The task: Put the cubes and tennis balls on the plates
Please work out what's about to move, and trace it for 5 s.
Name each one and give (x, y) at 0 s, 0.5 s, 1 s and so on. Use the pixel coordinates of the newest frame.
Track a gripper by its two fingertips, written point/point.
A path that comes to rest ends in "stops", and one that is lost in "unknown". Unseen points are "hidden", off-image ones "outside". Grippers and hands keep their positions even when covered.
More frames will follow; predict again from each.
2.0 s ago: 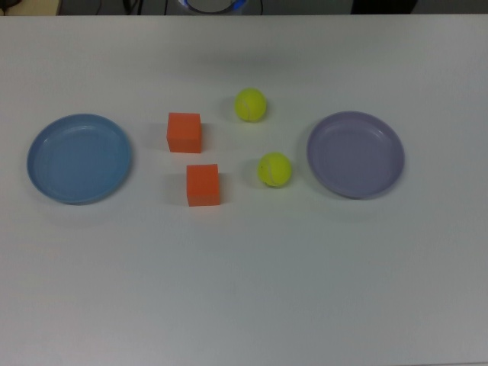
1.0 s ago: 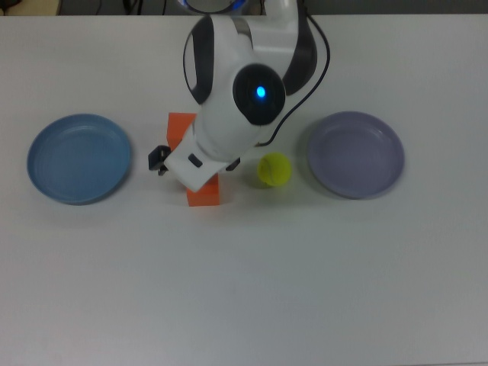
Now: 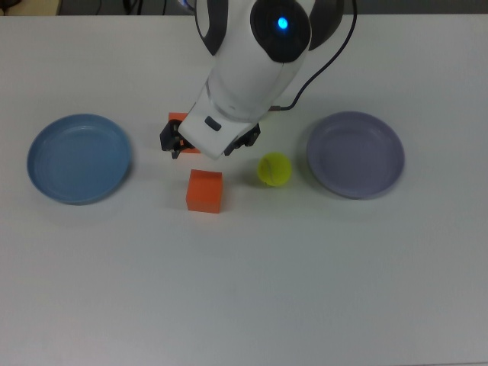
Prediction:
orange cube: (204, 191) (204, 191) (204, 191) (203, 195) (181, 187) (120, 163) (72, 146) stops
gripper: (180, 155)/(228, 152) (185, 173)/(228, 170) (196, 178)/(238, 174) (185, 190)/(224, 185) (186, 191)/(213, 190) (97, 148)/(129, 154) (59, 133)/(97, 142) (62, 135)/(111, 147) (174, 157)/(219, 156) (248, 158)/(286, 150) (258, 176)/(292, 167)

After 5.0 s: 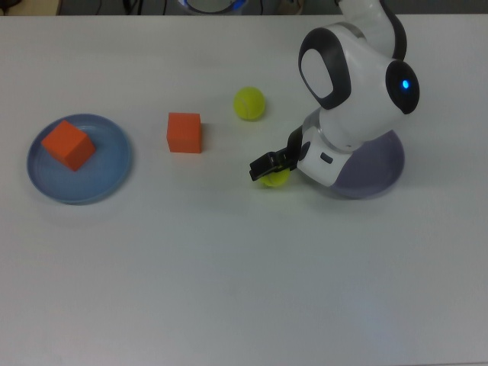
orange cube: (185, 133) (185, 133) (185, 133) (185, 133) (185, 133) (185, 133) (185, 133) (182, 134) (166, 138) hidden (98, 151)
yellow tennis ball: (274, 169) (271, 172) (328, 151) (344, 142) (324, 144) stops
gripper: (258, 176)/(292, 167) (261, 178)/(285, 171) (327, 159)/(351, 150) (336, 147)/(362, 138) (293, 108)/(328, 105) (180, 99)/(220, 98) (175, 110)/(214, 108) (165, 126)/(201, 123) (165, 129)/(192, 128) (99, 126)/(132, 130) (81, 132)/(126, 139)

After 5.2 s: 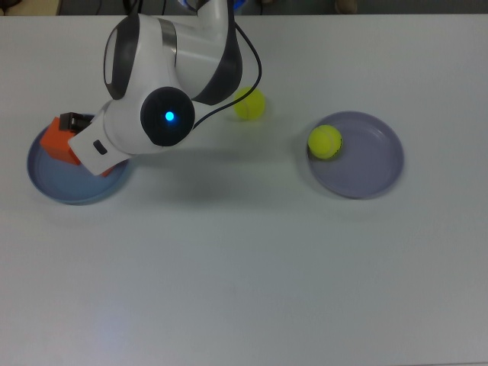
yellow tennis ball: (325, 142) (325, 142) (325, 142) (325, 142) (325, 142) (325, 142) (345, 149) (361, 153) stops
yellow tennis ball: (249, 104) (249, 104) (249, 104) (249, 104) (246, 106) (262, 111) (342, 143) (375, 150) (373, 147) (348, 149) (323, 141)
gripper: (81, 131)/(127, 139) (137, 97)/(183, 100) (205, 78)/(241, 69) (228, 89)/(259, 77) (233, 103)/(257, 93) (250, 106)/(272, 99) (329, 141)/(349, 133) (363, 148)/(380, 140) (364, 145)/(383, 139) (331, 146)/(355, 143) (306, 134)/(326, 131)

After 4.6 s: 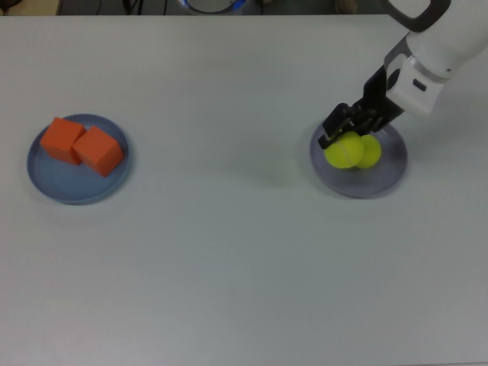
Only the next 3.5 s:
yellow tennis ball: (364, 151) (364, 151) (373, 151) (379, 150) stops
yellow tennis ball: (344, 149) (319, 140) (325, 150) stops
gripper: (326, 144)/(349, 141) (306, 134)/(326, 131) (313, 129)/(344, 126) (329, 104)/(370, 102) (237, 61)/(292, 67) (154, 47)/(213, 58) (153, 23)/(212, 35) (154, 12)/(215, 24)

